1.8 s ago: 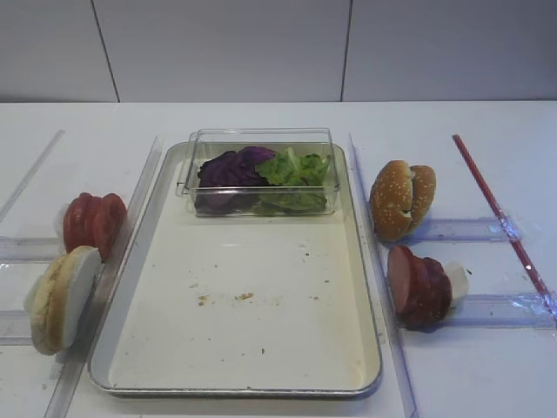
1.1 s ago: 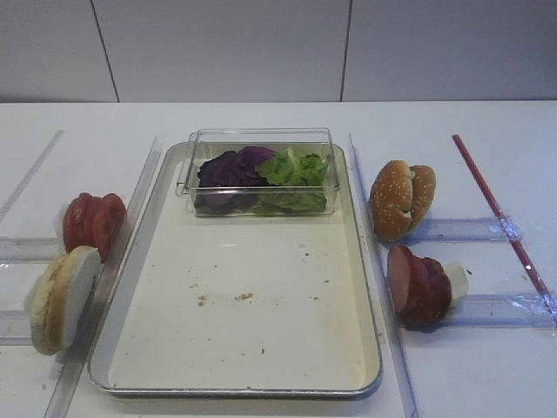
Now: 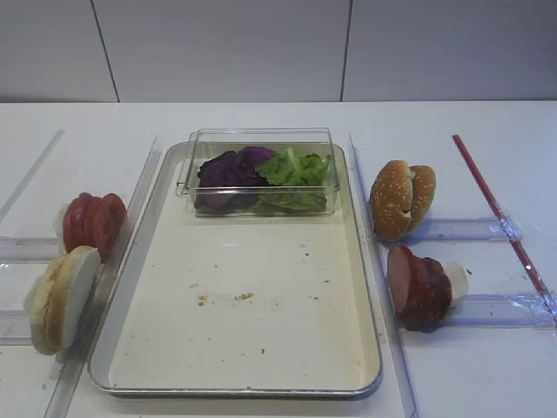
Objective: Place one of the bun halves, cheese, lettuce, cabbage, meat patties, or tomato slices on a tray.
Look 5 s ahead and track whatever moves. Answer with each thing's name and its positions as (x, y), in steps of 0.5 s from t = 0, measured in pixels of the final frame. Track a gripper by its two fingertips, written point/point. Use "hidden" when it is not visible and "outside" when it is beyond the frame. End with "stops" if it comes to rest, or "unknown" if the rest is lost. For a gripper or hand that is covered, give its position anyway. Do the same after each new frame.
plain bun half with golden crust: (72, 299) (72, 299) (72, 299) (72, 299) (72, 299) (72, 299) (72, 299) (73, 299) (74, 299) (76, 300) (77, 283)
robot's left gripper: outside outside outside outside outside/(12, 193) (42, 251)/(94, 259) (56, 269)/(104, 277) (60, 277)/(106, 286) (69, 277)/(89, 281) (73, 279)/(90, 281) (66, 257)/(83, 258)

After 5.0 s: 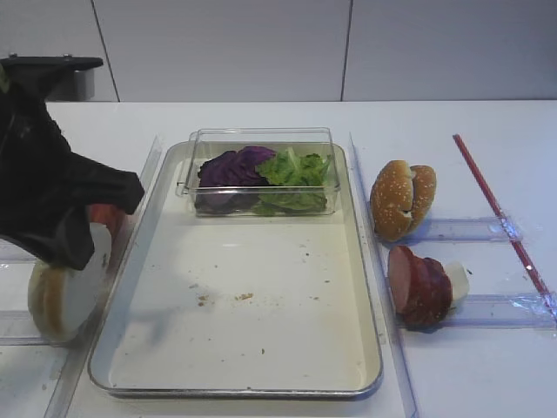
plain bun half with golden crust: (77, 282) (115, 289) (173, 280) (231, 271) (267, 272) (270, 278) (258, 281) (248, 288) (245, 293) stops
robot's left gripper: (67, 256)/(84, 257) (98, 264)/(115, 263) (165, 278)/(180, 276) (241, 271)/(253, 268) (256, 248)/(267, 243) (258, 268)/(267, 263) (235, 268)/(250, 261) (195, 278)/(228, 269) (157, 196)/(194, 192) (53, 136)/(95, 139) outside

